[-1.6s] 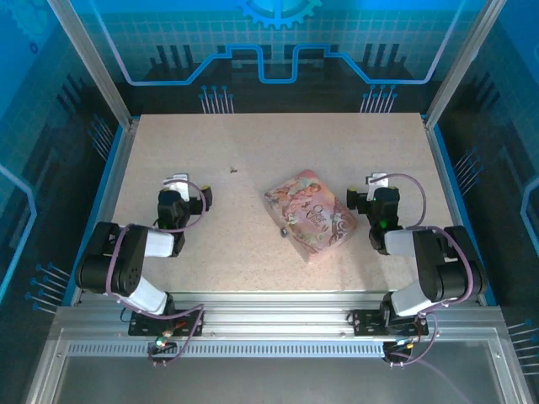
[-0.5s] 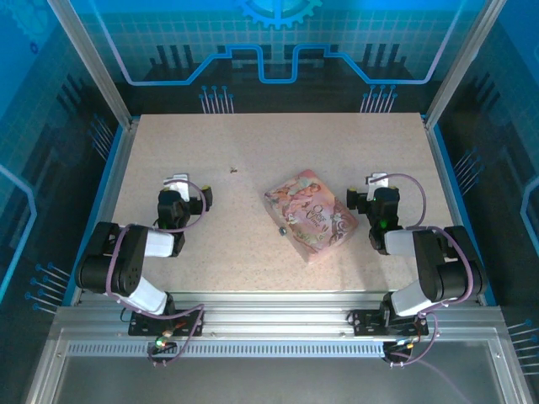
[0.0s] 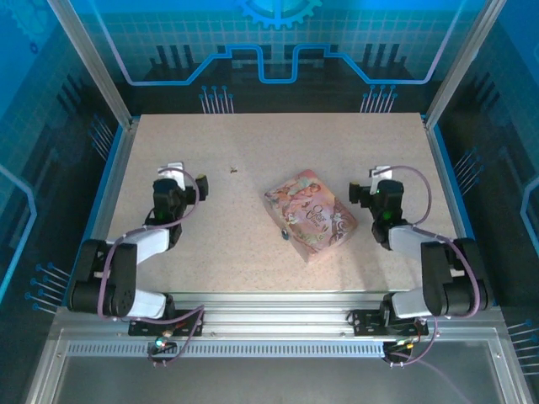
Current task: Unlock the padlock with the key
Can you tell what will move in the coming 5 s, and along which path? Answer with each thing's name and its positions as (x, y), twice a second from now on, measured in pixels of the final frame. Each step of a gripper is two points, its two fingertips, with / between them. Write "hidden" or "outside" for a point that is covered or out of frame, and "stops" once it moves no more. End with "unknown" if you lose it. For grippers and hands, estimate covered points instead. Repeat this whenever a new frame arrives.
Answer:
pink illustrated tin box: (310, 215) (310, 215) (310, 215) (310, 215) (307, 220) (295, 212) (292, 204) (295, 196) (296, 192) stops
small metal padlock: (284, 232) (284, 232) (284, 232) (284, 232) (286, 240) (286, 238) (289, 232) (293, 224) (295, 218) stops
robot's left gripper: (170, 179)/(199, 177) (175, 164)/(201, 153) (231, 170)/(253, 165) (267, 185)/(285, 182) (268, 200)/(283, 197) (252, 216)/(267, 213) (247, 217)/(262, 213) (254, 205)/(269, 200) (256, 201)/(272, 195) (239, 193)/(259, 187) (220, 169)/(238, 163)
robot's right gripper: (357, 183)/(387, 182) (373, 158)/(401, 169) (363, 195)/(386, 210) (343, 231)/(364, 246) (330, 229)/(350, 242) (318, 208)/(335, 216) (307, 189)/(324, 195) (312, 180)/(330, 186) (313, 177)/(333, 183) (317, 171)/(338, 177) (300, 191)/(322, 189)

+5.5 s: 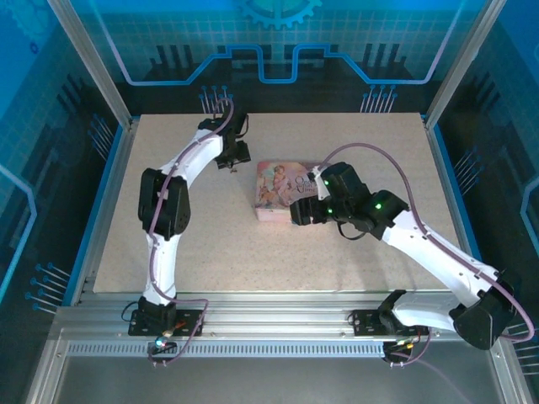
small metal key: (233, 170) (233, 170) (233, 170) (233, 173) (233, 176) (235, 162) (236, 159) (236, 159) (236, 160) (236, 161) (239, 162)
robot's left gripper: (227, 164)/(242, 160) (226, 167)/(239, 164) (228, 171)/(239, 169) (233, 168)/(234, 168) (232, 167)/(232, 167) (245, 134)/(245, 134) (240, 142)/(253, 141) (233, 158)/(249, 157) (227, 155)/(241, 151) (234, 159)/(237, 158) (235, 159)/(236, 159)
robot's right gripper: (295, 210)/(317, 204) (303, 214)/(326, 208) (304, 215)/(327, 210) (305, 217)/(328, 212) (306, 218)/(329, 214) (305, 209)/(326, 206) (307, 204)/(328, 203) (311, 211)/(332, 210) (315, 211)/(337, 210) (321, 207)/(342, 208) (318, 207)/(339, 208)

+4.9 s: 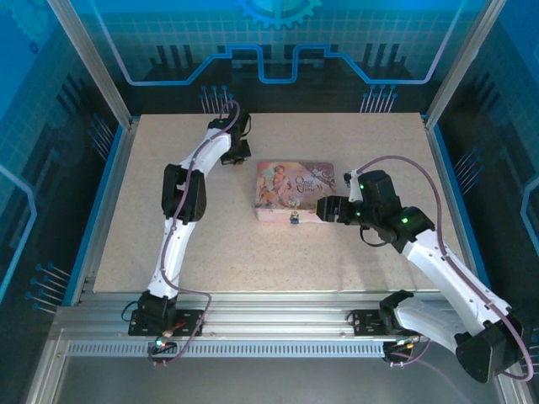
small metal key: (239, 162) (241, 162) (241, 162) hidden hidden (264, 151) (287, 168) (296, 179) (297, 182) (298, 181) (304, 180)
robot's left gripper: (236, 160)/(236, 160) (233, 151)/(245, 148) (237, 165)/(246, 163) (242, 162)/(243, 162) (239, 162)/(240, 162) (255, 140)/(255, 140) (287, 163)/(287, 163) (298, 175)/(298, 175) (298, 175)/(298, 175) (297, 175)/(300, 175) (272, 170)/(284, 168)
robot's right gripper: (320, 206)/(340, 207) (320, 211)/(340, 213) (323, 211)/(344, 213) (323, 211)/(344, 213) (322, 211)/(342, 212) (312, 205)/(328, 206) (304, 186)/(315, 182) (296, 184)/(304, 180) (299, 181)/(300, 180) (298, 181)/(298, 181) (307, 183)/(308, 183)

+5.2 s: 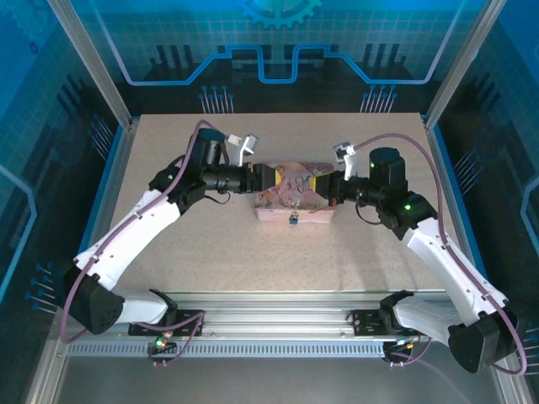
small metal key: (307, 180) (300, 179) (300, 179) (300, 179) (299, 180) (299, 180) (300, 181) (299, 181) (295, 182) (286, 197) (286, 208)
robot's left gripper: (271, 180)/(280, 179) (284, 181)/(289, 181) (291, 185)/(294, 185) (294, 185)/(297, 185) (295, 184)/(296, 184) (294, 184)/(296, 184) (294, 184)/(296, 184) (295, 184)/(295, 184) (290, 180)/(290, 180) (281, 201)/(281, 201) (283, 207)/(283, 207)
robot's right gripper: (311, 180)/(312, 180) (305, 181)/(305, 181) (304, 181)/(305, 181) (304, 181)/(304, 181) (304, 182)/(304, 182) (304, 182)/(304, 182) (305, 184)/(305, 183) (305, 183)/(305, 183) (310, 188)/(315, 188) (306, 199)/(313, 198) (287, 202)/(296, 198)

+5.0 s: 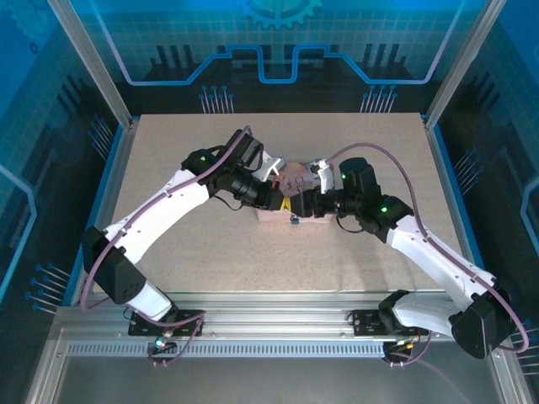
small metal key: (286, 208) (286, 207) (286, 207) (286, 207) (288, 206) (291, 204) (294, 202) (294, 200) (290, 195) (284, 185) (283, 180)
robot's left gripper: (283, 207)/(283, 207) (282, 206)/(283, 206) (283, 206)/(283, 206) (283, 206)/(283, 206) (282, 205)/(283, 205) (287, 202)/(287, 202) (290, 200)/(290, 200) (290, 198)/(290, 198) (284, 195)/(290, 195) (270, 187)/(279, 185) (276, 179)/(280, 178)
robot's right gripper: (287, 202)/(296, 198) (289, 200)/(297, 197) (288, 200)/(297, 197) (287, 203)/(294, 200) (295, 200)/(303, 198) (294, 204)/(300, 201) (296, 202)/(299, 198) (297, 201)/(298, 200) (298, 201)/(298, 200) (300, 192)/(300, 192) (289, 191)/(289, 190)

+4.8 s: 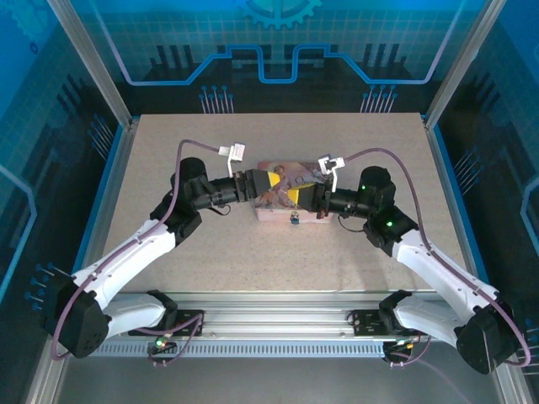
small metal key: (283, 178) (284, 183) (284, 184) (285, 182) (284, 181) (284, 182) (283, 182) (289, 183) (308, 183) hidden hidden
robot's left gripper: (274, 181)/(279, 178) (279, 182)/(282, 180) (282, 181)/(282, 181) (282, 179)/(282, 179) (281, 178)/(281, 178) (281, 176)/(281, 176) (280, 177)/(280, 177) (275, 177)/(279, 175) (256, 195)/(269, 190) (260, 226)/(281, 222) (274, 230)/(297, 232)
robot's right gripper: (290, 192)/(290, 192) (288, 188)/(288, 187) (287, 186)/(288, 186) (289, 184)/(293, 180) (285, 185)/(287, 183) (286, 184)/(286, 183) (286, 184)/(286, 184) (291, 186)/(291, 186) (321, 185)/(322, 185) (340, 167)/(340, 167) (336, 155)/(337, 155)

